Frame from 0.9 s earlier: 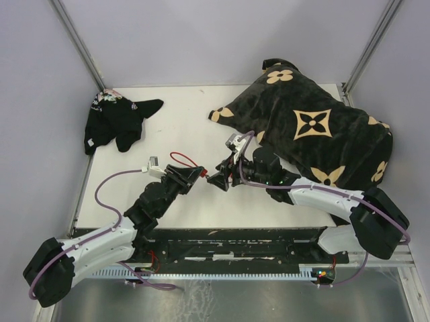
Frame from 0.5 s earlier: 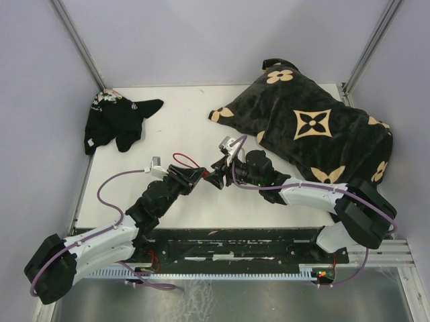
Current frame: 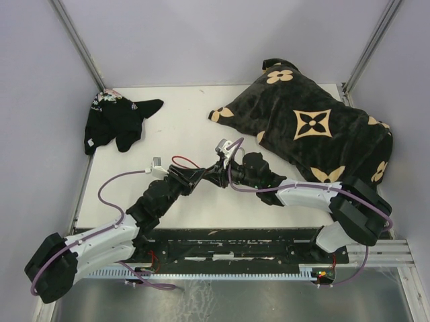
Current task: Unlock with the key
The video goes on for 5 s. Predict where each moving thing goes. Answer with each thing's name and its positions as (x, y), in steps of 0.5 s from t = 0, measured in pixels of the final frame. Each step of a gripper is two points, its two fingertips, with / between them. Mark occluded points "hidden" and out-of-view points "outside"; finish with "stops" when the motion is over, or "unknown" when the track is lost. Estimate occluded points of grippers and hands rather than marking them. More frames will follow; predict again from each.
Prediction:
red cable lock with key: (193, 167) (197, 164) (197, 164) (197, 167) (198, 171) (200, 169) (206, 168) (220, 169) (219, 174) (216, 178) (216, 178)
robot's left gripper: (203, 173)/(205, 169) (195, 171)/(199, 162) (199, 168)/(203, 162) (203, 166)/(204, 164) (191, 154)/(191, 154) (176, 158)/(181, 145) (124, 156)/(142, 142) (115, 164)/(136, 151) (120, 165)/(142, 154) (130, 170)/(150, 164) (126, 176)/(146, 169)
robot's right gripper: (204, 173)/(205, 171) (207, 171)/(209, 169) (208, 173)/(209, 171) (208, 175)/(210, 172) (211, 179)/(213, 177) (215, 177)/(217, 175) (222, 180)/(225, 179) (238, 186)/(241, 186) (245, 179)/(264, 177) (286, 167)/(312, 163) (298, 170)/(325, 168)

